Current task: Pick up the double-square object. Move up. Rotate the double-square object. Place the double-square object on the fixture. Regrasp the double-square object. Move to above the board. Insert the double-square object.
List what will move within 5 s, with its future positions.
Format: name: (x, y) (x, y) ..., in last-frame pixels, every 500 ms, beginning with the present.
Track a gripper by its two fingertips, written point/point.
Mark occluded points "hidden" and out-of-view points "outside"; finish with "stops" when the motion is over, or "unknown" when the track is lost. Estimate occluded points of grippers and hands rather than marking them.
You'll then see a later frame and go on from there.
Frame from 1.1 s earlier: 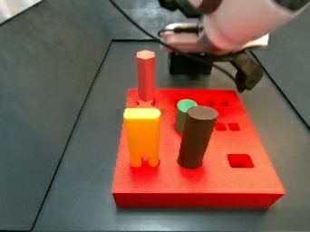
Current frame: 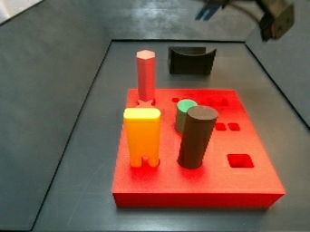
blue double-square object: (211, 6) hidden hidden hidden hidden (168, 0) (159, 0) (176, 0) (197, 12) (210, 32) (224, 53)
gripper: (221, 7)/(206, 6) outside outside outside outside outside outside outside outside (233, 27)/(206, 28) (242, 50)/(215, 52)

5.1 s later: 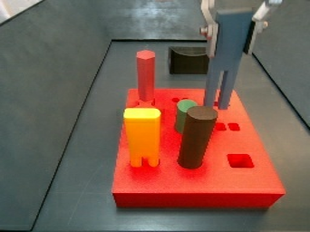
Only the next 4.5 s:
blue double-square object: (226, 57) (232, 67) (238, 77) (246, 80) (254, 74) (263, 68) (258, 70) (246, 79) (240, 92) (236, 105)
gripper: (242, 53)/(215, 55) (249, 70)/(221, 72) (252, 74)/(224, 77) (264, 77)/(237, 80) (272, 77)/(245, 81) (273, 75)/(244, 78) (272, 62)/(242, 64) (260, 80)/(232, 81) (255, 88)/(229, 89) (249, 101)/(225, 102)

